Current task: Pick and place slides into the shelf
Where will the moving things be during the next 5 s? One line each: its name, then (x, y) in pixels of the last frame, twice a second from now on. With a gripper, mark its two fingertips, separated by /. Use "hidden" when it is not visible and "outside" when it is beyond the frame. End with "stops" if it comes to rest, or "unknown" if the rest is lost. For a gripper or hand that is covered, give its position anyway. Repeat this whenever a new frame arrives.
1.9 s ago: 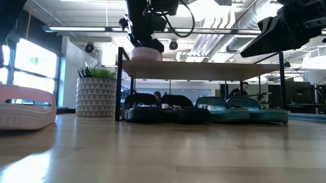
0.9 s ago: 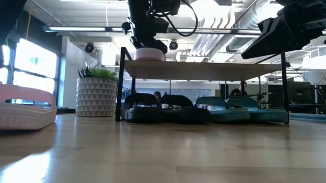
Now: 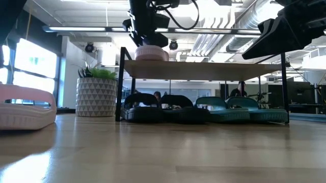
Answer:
robot's left gripper: (143, 52)/(147, 57) (142, 48)/(147, 52) (130, 37)/(135, 37) (93, 9)/(96, 5) (52, 30)/(49, 31) (31, 71)/(34, 73) (28, 74)/(34, 76) (18, 83)/(23, 88) (21, 91)/(23, 98) (22, 94)/(25, 104) (27, 92)/(29, 99)

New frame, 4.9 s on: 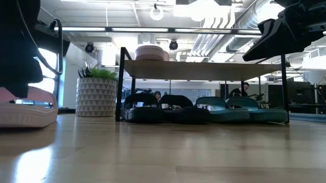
pink slide: (25, 108) (25, 105) (54, 43) hidden hidden hidden (202, 28) (198, 51) (189, 55) (186, 57) (184, 57)
robot's left gripper: (27, 92)/(30, 101) (30, 94)/(30, 95) (55, 51)/(55, 51) outside outside outside (194, 18)/(194, 18) (189, 42)/(189, 42) (180, 50)/(180, 50) (177, 55)/(177, 55) (180, 52)/(180, 52)
robot's right gripper: (244, 67)/(244, 67) (244, 67)/(244, 67) (244, 67)/(244, 67) (244, 67)/(244, 67) (242, 66)/(242, 66) (246, 72)/(246, 72) (260, 76)/(260, 76) (260, 76)/(260, 76) (259, 75)/(259, 75) stops

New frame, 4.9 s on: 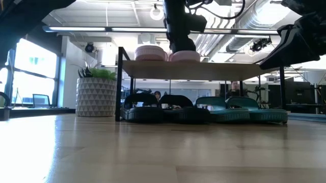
robot's left gripper: (178, 53)/(178, 53) (175, 51)/(175, 51) (174, 53)/(174, 53) (173, 53)/(174, 55) (172, 51)/(175, 56) (163, 37)/(167, 42) (152, 2)/(155, 1) (119, 31)/(120, 33) (118, 87)/(120, 89) (130, 100)/(131, 100) (121, 100)/(121, 100)
robot's right gripper: (258, 73)/(258, 73) (258, 74)/(258, 74) (258, 74)/(258, 74) (258, 74)/(258, 74) (258, 74)/(258, 74) (258, 74)/(258, 74) (260, 76)/(260, 76) (258, 80)/(258, 80) (216, 114)/(216, 114) (207, 117)/(207, 117) (215, 120)/(215, 120)

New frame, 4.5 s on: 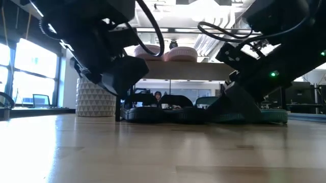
plant in patterned pot: (96, 93) (96, 93) (96, 93) (96, 93) (96, 93) (96, 93) (96, 93) (98, 93) (102, 93) (106, 94) (108, 94)
robot's left gripper: (130, 100)/(131, 100) (121, 100)/(121, 100) (94, 97)/(94, 97) (88, 114)/(88, 114) (76, 103)/(76, 103) (88, 103)/(88, 103) (108, 101)/(108, 101) (108, 101)/(108, 101) (110, 107)/(110, 107) (119, 112)/(119, 112) (123, 111)/(123, 111)
robot's right gripper: (207, 117)/(207, 117) (215, 120)/(215, 120) (213, 120)/(213, 120) (208, 119)/(208, 119) (206, 121)/(206, 121) stops

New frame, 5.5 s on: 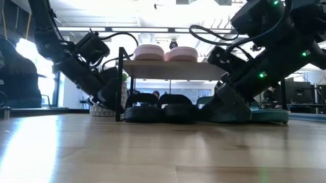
robot's right gripper: (201, 117)/(201, 117) (202, 120)/(202, 120) (209, 121)/(209, 121) (202, 112)/(202, 112) (195, 119)/(195, 119) (194, 118)/(194, 118) (229, 99)/(229, 99) (271, 115)/(271, 115) (264, 114)/(264, 114) (259, 116)/(259, 116) (259, 117)/(259, 117)

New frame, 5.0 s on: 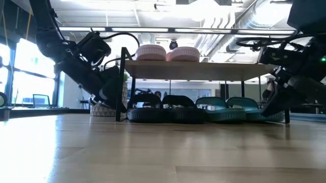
robot's left gripper: (127, 110)/(127, 110) (124, 111)/(124, 111) (111, 101)/(111, 101) (111, 65)/(111, 65) outside outside outside outside outside (80, 15)/(80, 15) (81, 23)/(81, 23)
robot's right gripper: (259, 117)/(259, 117) (260, 117)/(260, 117) (260, 117)/(260, 117) (291, 128)/(291, 128) outside outside outside outside outside outside outside

